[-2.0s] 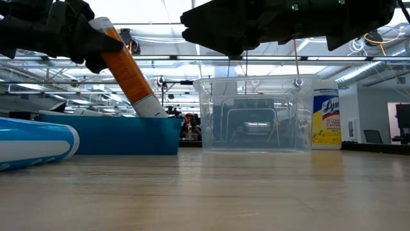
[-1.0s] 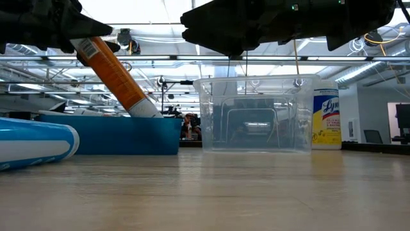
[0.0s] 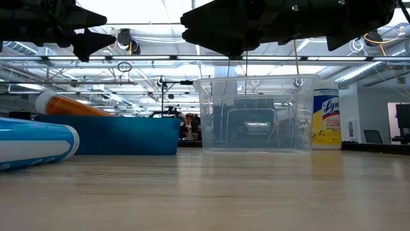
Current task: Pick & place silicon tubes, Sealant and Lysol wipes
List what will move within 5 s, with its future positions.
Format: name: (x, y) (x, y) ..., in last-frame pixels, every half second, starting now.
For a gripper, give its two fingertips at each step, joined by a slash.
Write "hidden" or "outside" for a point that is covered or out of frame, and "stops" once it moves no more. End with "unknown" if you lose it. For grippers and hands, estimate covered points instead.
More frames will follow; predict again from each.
blue and white silicone tube: (32, 143) (32, 143) (32, 143) (32, 143) (32, 143) (30, 143) (25, 142) (19, 142) stops
robot's left gripper: (118, 39)/(109, 22) (115, 25)/(102, 6) (115, 20)/(103, 1) outside outside (104, 2)/outside (104, 25)/(84, 4) (93, 71)/(75, 48) (35, 119)/(49, 108) outside/(28, 57) outside
robot's right gripper: (180, 22)/(183, 34) (180, 22)/(183, 35) (180, 23)/(183, 35) (181, 19)/(183, 31) (85, 37)/(93, 32) outside/(11, 39) (25, 71)/(38, 75) (201, 78)/(200, 78) (276, 79)/(273, 78) (282, 58)/(283, 58) (286, 71)/(285, 69)

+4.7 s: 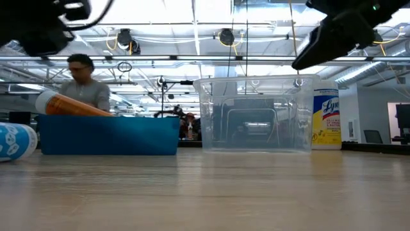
blue and white silicone tube: (14, 142) (18, 142) (35, 142) (97, 119) (183, 69) (227, 27) (233, 13) (233, 16) (234, 22) (236, 27) (237, 25)
blue and white silicone tube: hidden hidden hidden hidden hidden hidden hidden hidden hidden (7, 142) (17, 143)
robot's left gripper: outside outside outside (124, 139)/(121, 132) (203, 87)/(196, 85) (259, 7)/outside outside outside outside outside (224, 3)/outside
robot's right gripper: (288, 64)/(288, 63) (281, 65)/(281, 63) (280, 62)/(280, 61) (280, 58)/(280, 58) (284, 25)/(278, 36) (278, 38)/(273, 45) (268, 18)/(260, 27) outside outside outside outside

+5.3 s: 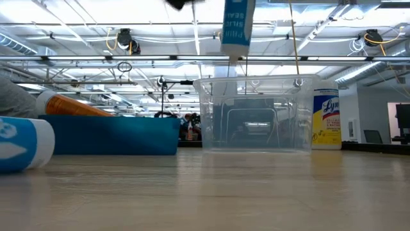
blue and white silicone tube: (238, 24) (229, 26) (220, 27) (211, 28) (232, 59) (248, 89) (256, 109) (259, 117) (258, 123) stops
blue and white silicone tube: (23, 144) (26, 145) (30, 145) (33, 145) stops
robot's right gripper: outside outside outside (204, 14)/(212, 21) (222, 56)/(229, 56) (233, 85)/(238, 82) (238, 103)/(243, 99) (240, 111)/(244, 107) (232, 110)/(242, 105) (221, 90)/(232, 88) (190, 11)/(197, 26)

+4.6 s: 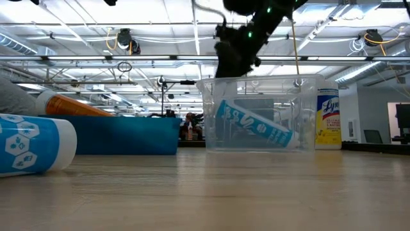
robot's left gripper: outside outside outside outside (84, 72)/(84, 54) outside outside outside outside outside outside
robot's right gripper: (218, 78)/(230, 78) (186, 0)/(191, 17) outside outside outside/(189, 7) (200, 8)/(195, 21) (201, 9)/(195, 21) (210, 19)/(202, 29) (219, 31)/(209, 39) (217, 34)/(209, 42) (217, 28)/(216, 34)

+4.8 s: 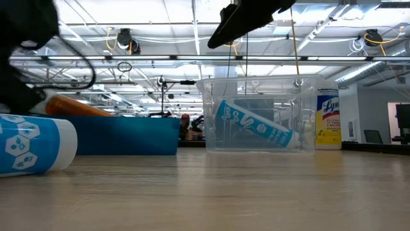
blue and white silicone tube: hidden hidden (152, 18) (194, 27) (206, 25) (209, 23) (208, 28) (216, 27) (229, 22) (236, 22) (244, 12)
robot's left gripper: outside (47, 52)/(36, 23) outside (209, 2)/outside (220, 0)/outside outside outside outside (146, 3)/outside (142, 29)/(134, 10) (142, 27)/(133, 9)
robot's right gripper: (215, 39)/(210, 44) (238, 2)/(237, 14) (241, 17)/(241, 30) (220, 15)/(220, 31) (204, 17)/(206, 33) (198, 11)/(199, 24) (198, 21)/(198, 31) (207, 18)/(206, 29) (218, 9)/(216, 20) (223, 13)/(221, 24) outside

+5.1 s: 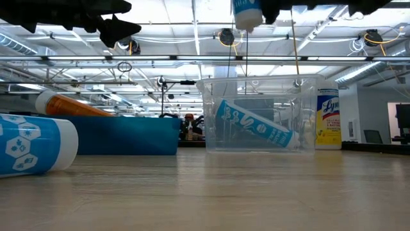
blue and white silicone tube: (258, 124) (258, 124) (258, 124) (258, 124) (258, 124) (257, 124) (255, 123) (253, 123) (251, 122) (250, 128) (249, 137)
blue and white silicone tube: (246, 9) (227, 8) (229, 41) (239, 74) (245, 90) (245, 90) (248, 91) (250, 93) (252, 94) (253, 104) (255, 121)
robot's right gripper: outside (222, 8)/(228, 13) (238, 52)/(241, 52) (248, 85)/(252, 83) (256, 99)/(259, 98) (256, 99)/(259, 98) (260, 102)/(262, 100) (265, 104)/(269, 101) (264, 104)/(268, 102) (262, 104)/(267, 102) (252, 98)/(261, 97)

